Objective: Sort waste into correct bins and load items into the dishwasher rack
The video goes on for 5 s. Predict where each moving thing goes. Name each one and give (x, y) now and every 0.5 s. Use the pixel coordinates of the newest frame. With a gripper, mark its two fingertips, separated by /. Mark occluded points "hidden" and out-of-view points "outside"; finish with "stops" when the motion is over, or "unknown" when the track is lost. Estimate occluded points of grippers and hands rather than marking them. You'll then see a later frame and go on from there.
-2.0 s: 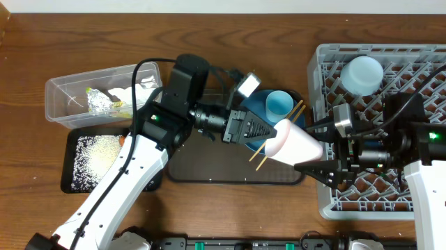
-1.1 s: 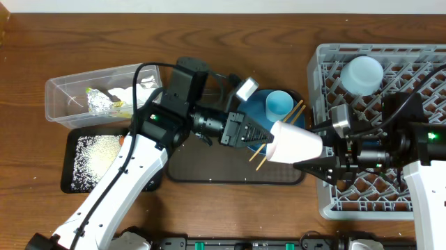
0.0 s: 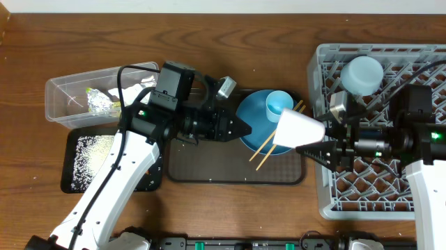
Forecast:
pink cup: (298, 130) (328, 119) (355, 128) (366, 138) (368, 145) (367, 145) (365, 151) stops
robot's left gripper: (247, 130)/(250, 130) (228, 135)/(232, 135) (210, 137)/(217, 137) (205, 138)/(215, 138) (205, 138)/(214, 138) (205, 138)/(214, 138) (204, 139)/(214, 139) (210, 128)/(219, 128) (237, 109)/(251, 112) (244, 116)/(259, 118) (242, 91)/(276, 96)
robot's right gripper: (297, 147)/(302, 127) (322, 130)/(342, 128) (350, 142)/(374, 147) (364, 145)/(389, 151) (358, 148)/(382, 154) (357, 148)/(380, 153) (353, 147)/(383, 155) (344, 141)/(380, 152) stops

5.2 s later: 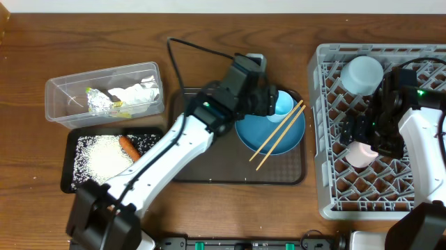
light blue cup: (279, 106) (279, 106) (279, 106) (279, 108) (278, 108) (275, 107) (267, 91) (257, 79) (259, 97) (261, 101) (270, 110)
robot's left gripper: (254, 90)/(278, 94) (261, 104)/(281, 107) (259, 103)/(277, 104) (263, 104)/(271, 104) (261, 107)/(269, 107) (265, 107)/(266, 107) (255, 83)/(256, 83) (243, 78)/(243, 78) (246, 94)/(247, 94) (250, 99)/(250, 99) (262, 107)/(263, 107)
robot's right gripper: (342, 141)/(379, 152) (342, 141)/(379, 152) (342, 141)/(379, 152) (342, 141)/(379, 152) (342, 141)/(379, 152) (342, 141)/(379, 152) (342, 141)/(379, 152) (342, 141)/(379, 152) (325, 129)/(353, 142) (307, 122)/(312, 117) (292, 138)/(289, 115)

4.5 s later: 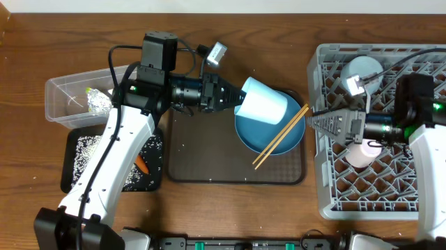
light blue cup: (261, 101) (270, 110) (275, 115) (274, 114) (273, 114) (280, 124) (280, 117) (278, 113) (284, 110) (309, 109) (338, 109)
robot's left gripper: (250, 99)/(250, 99) (262, 107)/(263, 107) (264, 110)/(265, 110) (262, 117)/(263, 117) (263, 119)/(263, 119) (268, 126)/(268, 126) (267, 116)/(267, 116) (266, 115)/(266, 115) (253, 125)/(259, 124) (217, 132)/(228, 132) (209, 136)/(229, 135)
robot's right gripper: (307, 122)/(312, 117) (292, 138)/(289, 115) (282, 138)/(279, 120) (281, 137)/(279, 120) (281, 130)/(278, 113) (282, 128)/(278, 109) (281, 130)/(277, 109) (284, 123)/(283, 112) (287, 120)/(288, 109) (330, 109)/(344, 110) (385, 112)/(407, 121)

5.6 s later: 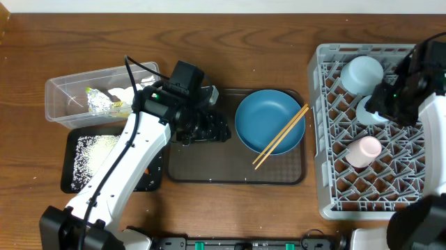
light blue cup: (373, 110) (364, 115) (357, 120) stops
robot's left gripper: (208, 136)/(230, 135) (207, 136)/(231, 136) (205, 139)/(231, 139) (208, 138)/(234, 140) (220, 131)/(249, 136) (244, 130)/(271, 141) (256, 121)/(277, 131) (256, 123)/(276, 133) (217, 93)/(251, 103) (168, 77)/(204, 77) (168, 77)/(204, 77)
robot's right gripper: (368, 106)/(387, 114) (359, 109)/(384, 119) (355, 108)/(389, 122) (348, 99)/(381, 112) (347, 99)/(380, 112) (347, 99)/(380, 112) (346, 99)/(379, 111) (346, 99)/(379, 111) (346, 99)/(379, 111) (345, 99)/(377, 113) (306, 107)/(306, 107)

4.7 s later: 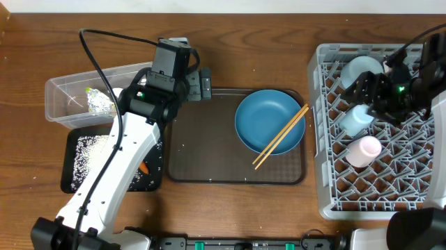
wooden chopstick: (280, 134) (280, 134) (280, 134) (280, 134) (279, 133) (276, 132) (274, 129) stops
wooden chopstick: (282, 138) (282, 138) (282, 138) (282, 138) (281, 137) (279, 136) (277, 134) (275, 133) (277, 135) (278, 135) (291, 136)
robot's right gripper: (340, 97)/(361, 110) (289, 116)/(289, 116) (293, 133)/(293, 133) (292, 138)/(292, 138) (293, 137)/(293, 137) (286, 124)/(293, 129) (281, 122)/(288, 127) (281, 125)/(287, 129) (280, 125)/(285, 129) (281, 127)/(281, 127) (280, 117)/(281, 117)

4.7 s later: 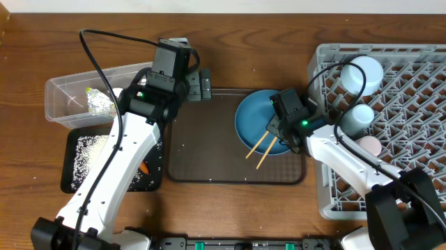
wooden chopstick: (272, 127) (272, 127) (272, 127) (272, 127) (272, 127) (272, 127) (272, 127) (272, 127) (273, 126) (290, 129) (325, 133)
wooden chopstick: (278, 135) (303, 138) (328, 140) (346, 142) (331, 142) hidden hidden hidden hidden hidden hidden
robot's right gripper: (281, 126)/(281, 126) (295, 109)/(296, 110) (331, 125)/(332, 125) (343, 129)/(344, 129) (334, 124)/(352, 122) (331, 108)/(342, 109) (305, 105)/(312, 109) (277, 116)/(284, 120) (271, 122)/(272, 123) (276, 109)/(277, 109) (324, 115)/(324, 115)

